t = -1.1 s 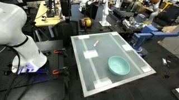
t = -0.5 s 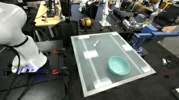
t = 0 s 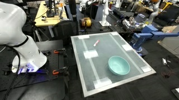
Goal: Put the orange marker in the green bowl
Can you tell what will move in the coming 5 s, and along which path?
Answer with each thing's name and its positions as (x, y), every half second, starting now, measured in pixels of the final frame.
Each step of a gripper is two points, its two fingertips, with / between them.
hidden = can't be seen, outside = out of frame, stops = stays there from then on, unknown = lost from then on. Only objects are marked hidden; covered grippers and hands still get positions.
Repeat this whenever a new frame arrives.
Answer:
gripper: (76, 21)/(75, 15) (86, 21)/(81, 17) (97, 25)/(89, 22) (99, 30)/(91, 27) (98, 35)/(90, 32) (98, 35)/(91, 31) (100, 36)/(92, 33) (101, 38)/(93, 35) (101, 40)/(94, 37) (101, 42)/(94, 40) (99, 43)/(96, 42)

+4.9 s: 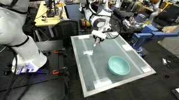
orange and white marker: (96, 43) (97, 43) (98, 42) (102, 39) (107, 38) (112, 41) (116, 46) (118, 51) (121, 57) (121, 62) (118, 66)
gripper: (99, 43)/(96, 41) (98, 43)/(97, 42) (99, 42)/(98, 41) (104, 39)/(103, 38) (109, 38)/(108, 37) (115, 41)/(114, 40) (120, 46)/(119, 45) (122, 51)/(121, 49) (125, 58)/(124, 56) (125, 62)/(123, 60) (129, 62)/(125, 57)

